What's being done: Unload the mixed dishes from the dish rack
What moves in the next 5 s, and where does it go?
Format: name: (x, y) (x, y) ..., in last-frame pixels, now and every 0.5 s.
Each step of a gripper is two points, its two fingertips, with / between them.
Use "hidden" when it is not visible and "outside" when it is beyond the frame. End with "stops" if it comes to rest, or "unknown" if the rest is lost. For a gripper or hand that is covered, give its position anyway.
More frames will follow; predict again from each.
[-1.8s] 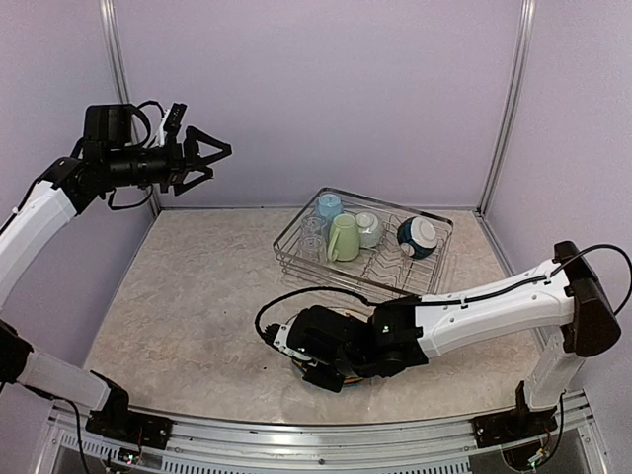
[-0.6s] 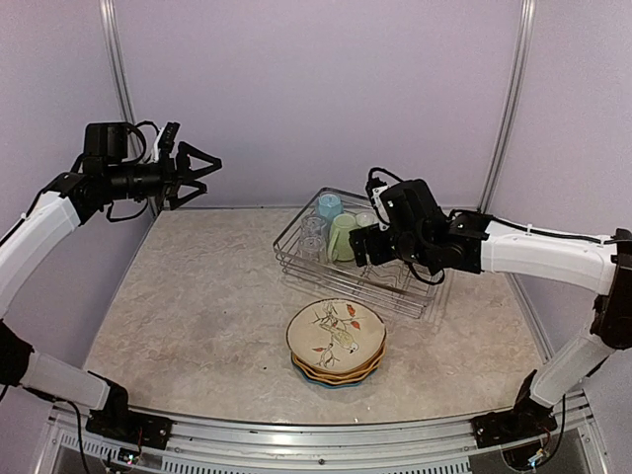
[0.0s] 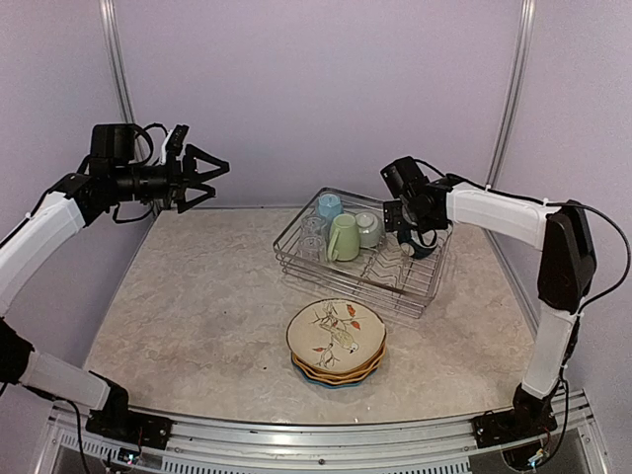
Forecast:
dark teal and white bowl: (417, 237) (418, 238) (418, 238) (420, 238) (425, 238) (427, 238) (426, 238) (426, 237) (428, 234) (427, 230) (426, 225)
robot's left gripper: (215, 191)/(228, 168) (219, 194)/(232, 171) (221, 194)/(232, 170) (224, 196)/(234, 171) stops
robot's right gripper: (394, 219)/(433, 218) (389, 224)/(424, 222) (396, 228)/(430, 225) (399, 233)/(433, 230) (406, 235)/(441, 232) (412, 233)/(447, 232) (412, 230)/(446, 229) (411, 230)/(443, 229) (416, 228)/(440, 228) (416, 228)/(441, 227) (417, 216)/(442, 217)

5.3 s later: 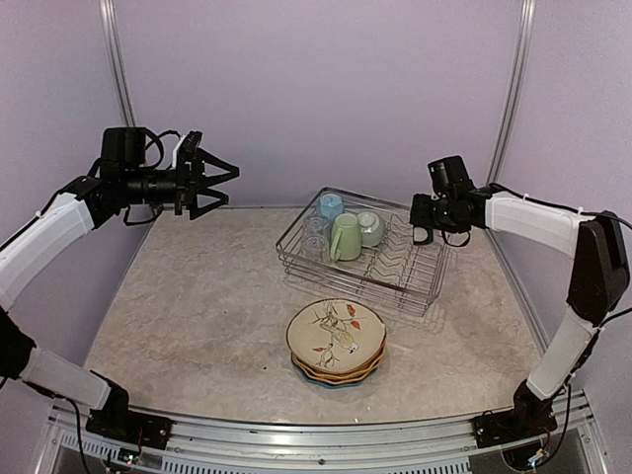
dark teal and white bowl: (425, 222) (399, 210) (336, 223) (278, 246) (247, 264) (240, 276) (227, 301) (216, 314) (219, 318) (232, 333) (239, 340)
robot's left gripper: (228, 198)/(238, 173) (228, 198)/(238, 173) (212, 194)/(226, 169) (207, 262)/(224, 237) (226, 284)/(239, 266) (230, 291)/(231, 290) (213, 317)/(213, 317) (198, 330)/(199, 329) (198, 333)/(199, 332) (210, 347)/(212, 346) (213, 353)/(226, 349)
robot's right gripper: (412, 212)/(436, 218) (400, 198)/(420, 209) (340, 205)/(358, 216) (276, 244)/(291, 256) (251, 253)/(265, 265) (247, 262)/(260, 273) (240, 289)/(254, 297) (237, 298)/(262, 304) (253, 299)/(284, 294) (244, 257)/(279, 248) (339, 208)/(378, 205)

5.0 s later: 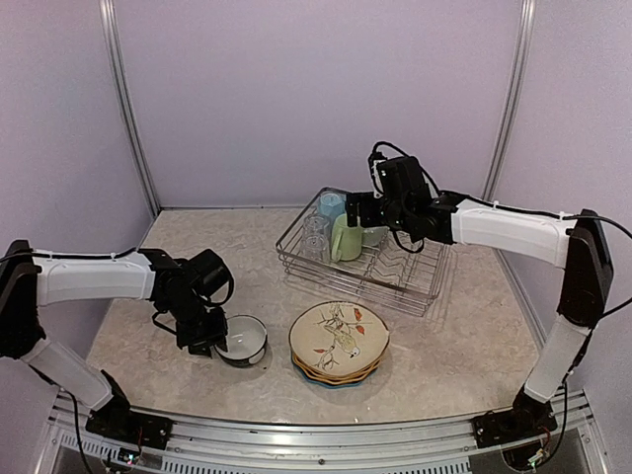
light green mug: (347, 238) (347, 238) (347, 238) (347, 238) (350, 236) (350, 218) (318, 215) (284, 229) (283, 224) (252, 237) (187, 267)
robot's left gripper: (212, 354)/(226, 349) (194, 336)/(228, 322) (182, 315)/(218, 300) (183, 300)/(217, 283) (184, 299)/(218, 280) (200, 287)/(226, 257) (264, 246)/(273, 216) (271, 221)/(272, 201) (272, 210)/(272, 207) (248, 218)/(248, 216) (186, 247)/(187, 246)
robot's right gripper: (345, 207)/(384, 204) (342, 216)/(377, 216) (333, 219)/(366, 218) (331, 234)/(360, 232) (337, 233)/(364, 230) (345, 210)/(370, 210) (313, 199)/(323, 201) (287, 216)/(290, 219) (286, 210)/(284, 214) (279, 216)/(284, 220) (271, 219)/(289, 222)

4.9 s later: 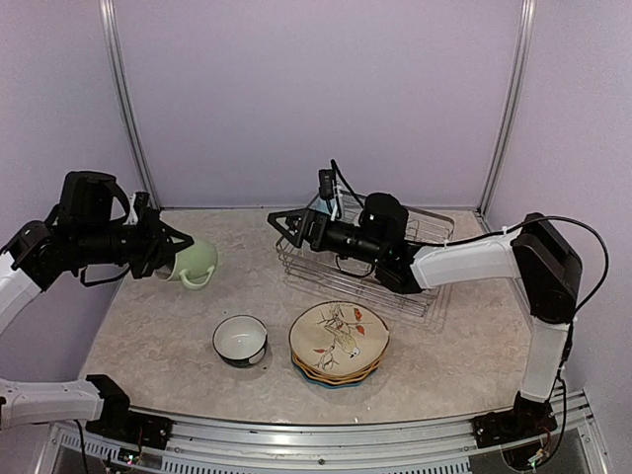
light green mug: (190, 261) (168, 318) (172, 343) stops
clear glass tumbler: (313, 254) (313, 254) (313, 254) (313, 254) (313, 254) (313, 254) (314, 253) (320, 250) (326, 247) (344, 236) (336, 216)
robot's left gripper: (190, 243)/(191, 241) (178, 308)/(180, 307) (185, 333)/(187, 332) (182, 339)/(197, 333) (168, 316)/(204, 300) (160, 293)/(198, 271) (164, 294)/(203, 273) (164, 294)/(202, 272) (173, 290)/(210, 268) (190, 282)/(225, 257) (236, 256)/(261, 225)
robot's right gripper: (271, 217)/(287, 221) (289, 217)/(321, 213) (313, 208)/(349, 202) (301, 234)/(334, 225) (299, 242)/(329, 234) (294, 241)/(325, 233) (293, 247)/(323, 238) (297, 248)/(322, 242) (305, 245)/(329, 239) (339, 225)/(361, 222) (341, 206)/(359, 205)

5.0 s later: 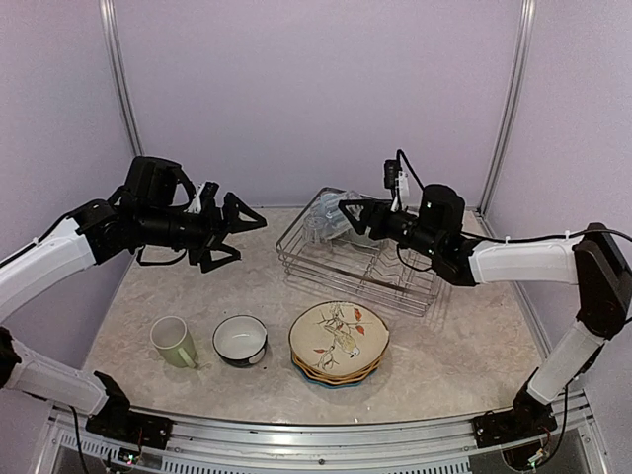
clear glass tumbler: (336, 214) (296, 216) (280, 222) (277, 224) (250, 240) (215, 258) (208, 290) (209, 299) stops
clear glass tumbler: (315, 234) (315, 234) (315, 234) (315, 234) (315, 234) (315, 234) (315, 234) (315, 234) (315, 234) (319, 234) (316, 212)
robot's left gripper: (240, 253)/(264, 222) (258, 231)/(266, 196) (267, 214)/(268, 195) (268, 204)/(268, 203) (243, 221)/(243, 219) (225, 241)/(226, 240) (222, 283)/(223, 283) (214, 292)/(228, 292) (203, 275)/(234, 273) (207, 247)/(244, 234) (217, 246)/(244, 220)
robot's right gripper: (340, 205)/(357, 205) (311, 209)/(316, 211) (294, 210)/(296, 213) (294, 212)/(295, 215) (288, 220)/(298, 223) (287, 222)/(311, 222) (304, 211)/(338, 206) (303, 231)/(336, 224) (305, 227)/(337, 220) (309, 227)/(328, 223) (317, 204)/(337, 204)

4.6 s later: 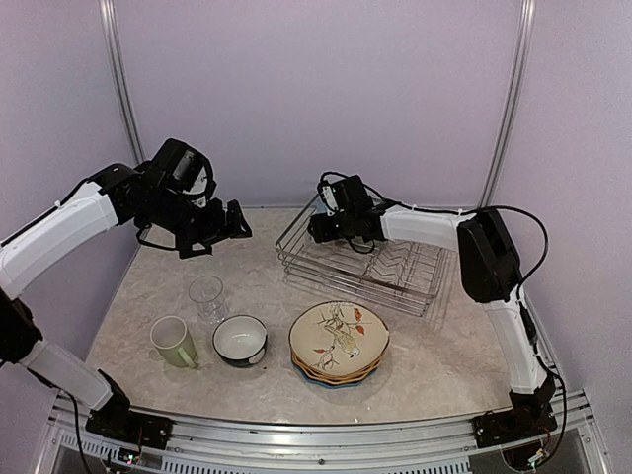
clear glass tumbler: (320, 234) (315, 203) (302, 200) (283, 207) (280, 210) (248, 230) (197, 262) (191, 279) (198, 284) stops
robot's left gripper: (212, 249)/(250, 233) (220, 240)/(241, 211) (249, 223)/(256, 191) (273, 216)/(272, 192) (272, 200)/(272, 199) (241, 213)/(241, 212) (204, 247)/(205, 246) (207, 271)/(208, 271) (215, 280)/(216, 280) (203, 286)/(223, 286) (195, 260)/(229, 253)
robot's right gripper: (311, 229)/(331, 225) (317, 194)/(334, 197) (310, 190)/(316, 197) (293, 203)/(294, 210) (294, 203)/(292, 210) (298, 215)/(302, 223) (308, 215)/(320, 221) (310, 216)/(327, 221) (313, 224)/(333, 227) (317, 214)/(349, 213) (328, 210)/(362, 203)

